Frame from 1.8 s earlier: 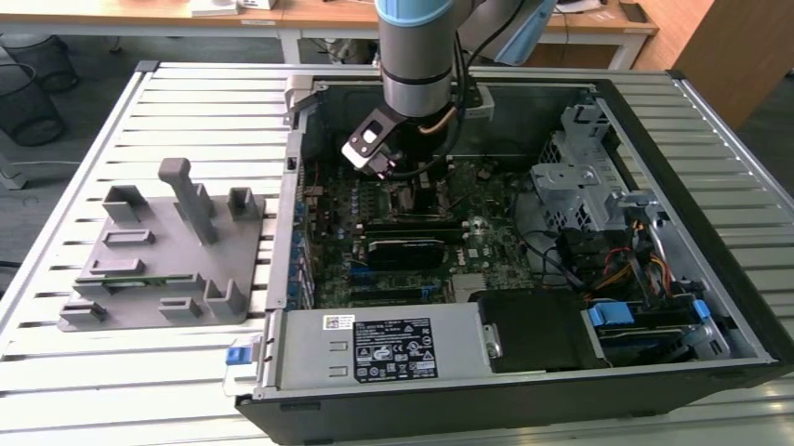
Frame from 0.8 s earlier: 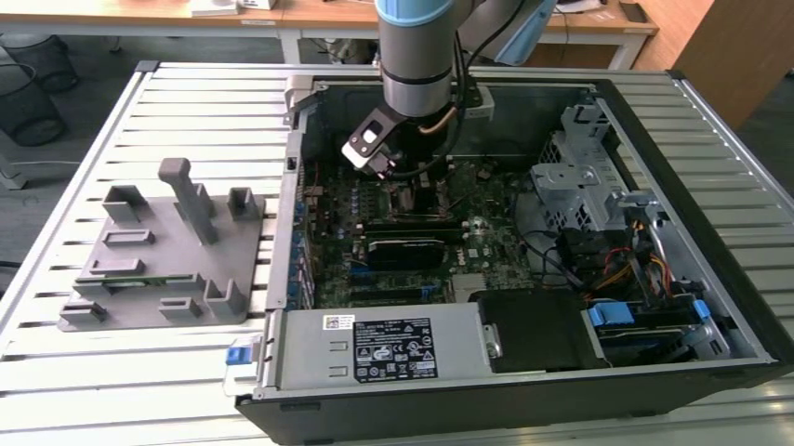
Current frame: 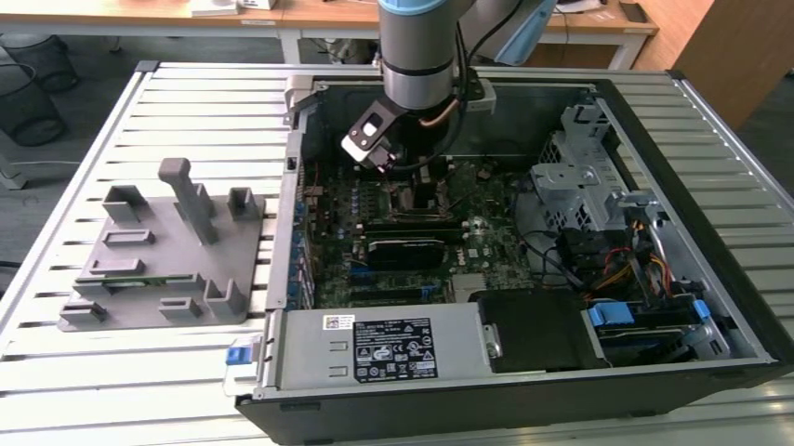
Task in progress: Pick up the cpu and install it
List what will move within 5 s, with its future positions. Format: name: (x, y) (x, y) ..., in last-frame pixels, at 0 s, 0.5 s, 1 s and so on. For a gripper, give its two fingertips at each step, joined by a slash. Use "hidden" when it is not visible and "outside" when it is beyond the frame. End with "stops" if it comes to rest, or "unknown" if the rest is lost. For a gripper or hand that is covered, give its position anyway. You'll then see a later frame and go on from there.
gripper: (420, 212)/(415, 188) (418, 205)/(416, 194) (417, 200)/(417, 198) (417, 198)/(417, 198) (418, 197)/(417, 196) (418, 196)/(418, 196) (418, 195)/(418, 194) (418, 193)/(418, 193) stops

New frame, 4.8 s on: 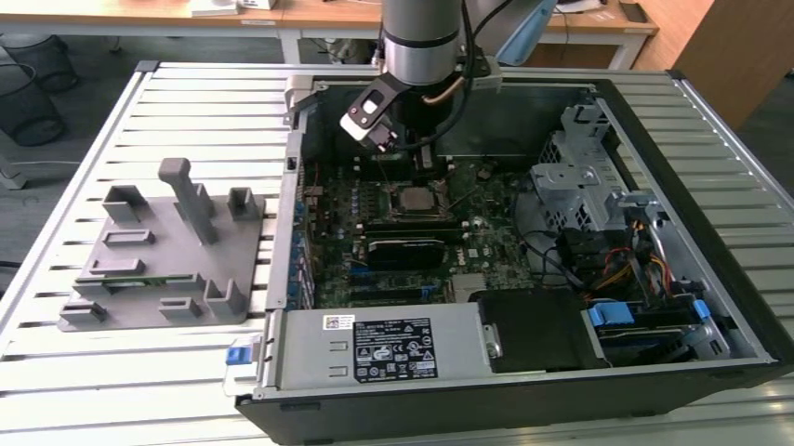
gripper: (419, 188)/(419, 188) (419, 191)/(419, 191) (420, 193)/(420, 193) (420, 193)/(420, 192) (421, 188)/(421, 187) (421, 185)/(421, 184) (422, 185)/(422, 185) (431, 185)/(431, 185) (434, 184)/(434, 183) (435, 180)/(435, 180) (440, 180)/(439, 180)

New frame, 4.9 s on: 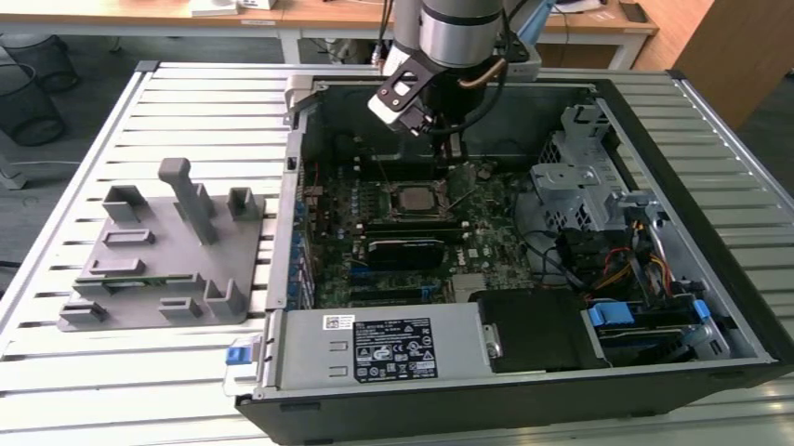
gripper: (438, 180)/(438, 180) (445, 180)/(445, 180) (446, 178)/(446, 177) (447, 177)/(447, 177) (451, 177)/(451, 177) (457, 177)/(457, 176) (462, 176)/(462, 176) (466, 175)/(466, 175) (470, 175)/(470, 175) stops

